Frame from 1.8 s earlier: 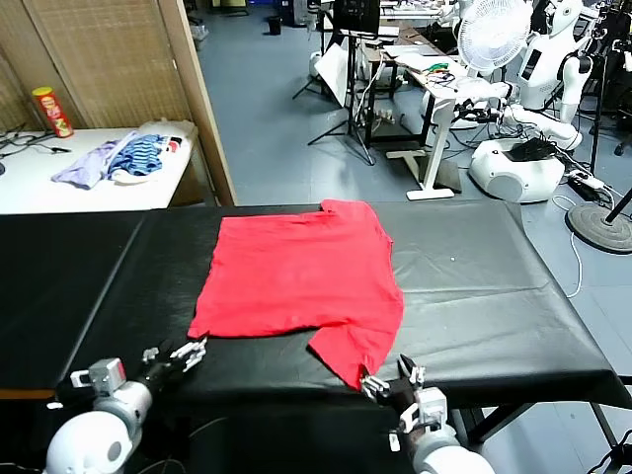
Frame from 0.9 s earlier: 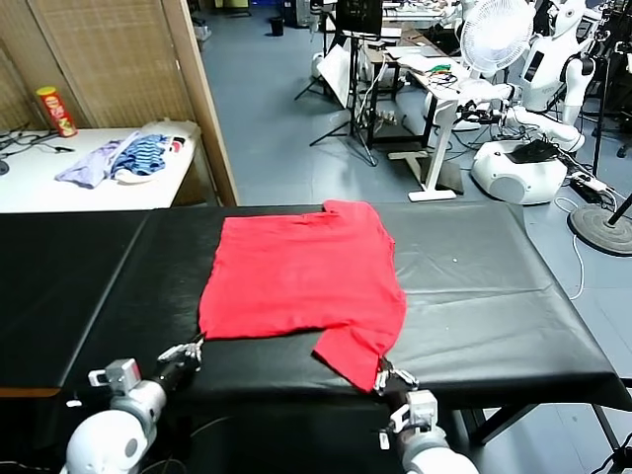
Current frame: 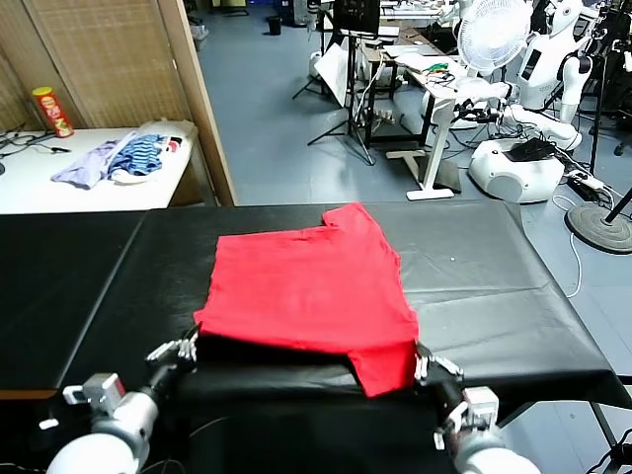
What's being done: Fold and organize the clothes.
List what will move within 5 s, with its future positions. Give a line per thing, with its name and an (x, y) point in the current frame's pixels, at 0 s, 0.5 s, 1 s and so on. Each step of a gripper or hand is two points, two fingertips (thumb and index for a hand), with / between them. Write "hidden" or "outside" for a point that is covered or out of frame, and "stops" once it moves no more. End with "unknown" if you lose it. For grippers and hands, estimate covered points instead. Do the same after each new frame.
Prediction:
red T-shirt: (316, 293) (305, 278) (301, 272) (301, 272) (301, 272) (300, 276) (300, 295) (300, 307) stops
robot's left gripper: (197, 325)/(200, 324) (194, 308)/(197, 308) (193, 304)/(201, 304) (187, 322)/(223, 321) (206, 328)/(216, 326) (186, 326)/(189, 326) (190, 357)/(193, 358) (168, 365)/(201, 370) (164, 289)/(203, 289) (190, 267)/(222, 264) (196, 268)/(224, 264)
robot's right gripper: (416, 325)/(412, 325) (392, 279)/(390, 279) (394, 275)/(374, 281) (412, 305)/(379, 313) (395, 311)/(392, 312) (407, 313)/(404, 313) (408, 336)/(402, 337) (434, 339)/(396, 347) (425, 249)/(390, 256) (392, 226)/(362, 231) (374, 239)/(355, 241)

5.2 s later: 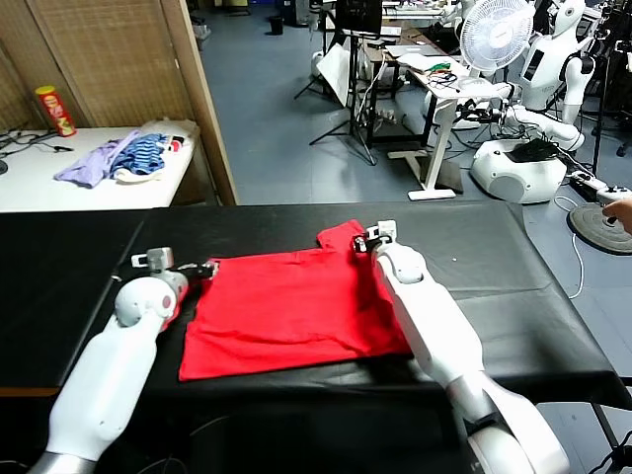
red T-shirt: (300, 307) (295, 302) (292, 306) (291, 316) (290, 325) stops
human hand: (610, 204)/(602, 211) (622, 192)/(616, 197) outside outside outside outside (626, 204)/(620, 209) outside outside outside outside
robot's left gripper: (204, 268)/(220, 266) (209, 254)/(212, 254) (200, 249)/(202, 249) (180, 286)/(183, 287) (183, 321)/(186, 322) (170, 325)/(195, 330) (175, 301)/(211, 299) (187, 304)/(209, 301) (187, 294)/(190, 294) (174, 291)/(195, 290) (172, 314)/(207, 310)
robot's right gripper: (365, 242)/(358, 243) (366, 231)/(363, 231) (381, 242)/(378, 243) (393, 277)/(390, 277) (389, 303)/(386, 303) (417, 287)/(385, 295) (410, 271)/(378, 276) (386, 281)/(371, 282) (390, 282)/(386, 283) (409, 284)/(382, 285) (416, 285)/(381, 286)

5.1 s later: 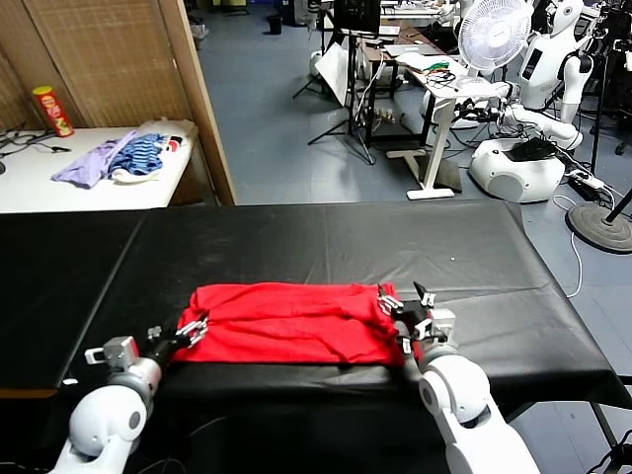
red T-shirt: (290, 324) (290, 323) (282, 321) (269, 317) (255, 313) (261, 312) (280, 313) (287, 313) (291, 316) (295, 320) (297, 322)
robot's left gripper: (173, 318)/(207, 313) (176, 317)/(210, 311) (190, 321)/(205, 319) (153, 304)/(157, 305) (159, 295)/(163, 296) (266, 296)/(269, 297) (290, 299)/(293, 298) (301, 298)/(305, 297) (314, 301)/(317, 301) (324, 301)/(334, 300) (265, 287)/(297, 281)
robot's right gripper: (416, 285)/(381, 286) (414, 287)/(379, 289) (413, 288)/(378, 290) (413, 287)/(377, 289) (416, 289)/(380, 291) (417, 292)/(381, 294) (412, 293)/(376, 295) (411, 292)/(375, 294) (410, 294)/(374, 296) (407, 283)/(371, 286) (366, 275)/(332, 286)

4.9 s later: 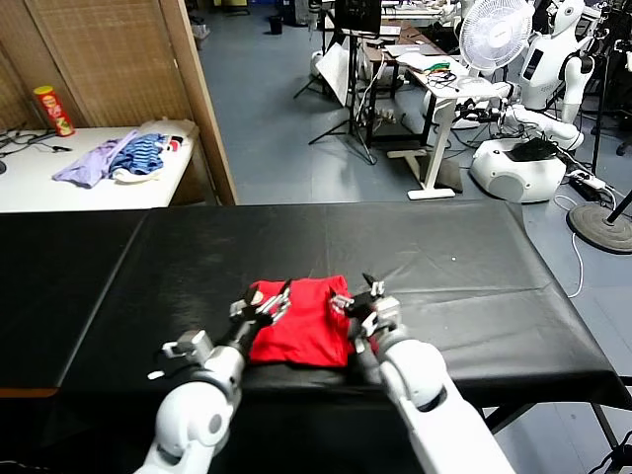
red T-shirt: (297, 322) (297, 322) (297, 322) (238, 311) (180, 300) (167, 290) (243, 312) (260, 314) (265, 311) (276, 308) (286, 305)
robot's left gripper: (283, 285)/(314, 278) (233, 299)/(265, 293) (243, 321)/(267, 308) (250, 313)/(256, 310) (192, 299)/(196, 299) (123, 264)/(127, 265) (270, 300)/(275, 301) (296, 284)/(332, 295) (265, 278)/(304, 288) (232, 291)/(271, 298) (202, 327)/(242, 332)
robot's right gripper: (373, 273)/(339, 280) (367, 275)/(334, 288) (378, 259)/(342, 264) (393, 261)/(356, 265) (416, 279)/(379, 284) (414, 282)/(376, 287) (409, 287)/(372, 293) (355, 304)/(322, 308) (317, 298)/(307, 299) (350, 275)/(332, 285) (410, 306)/(370, 318)

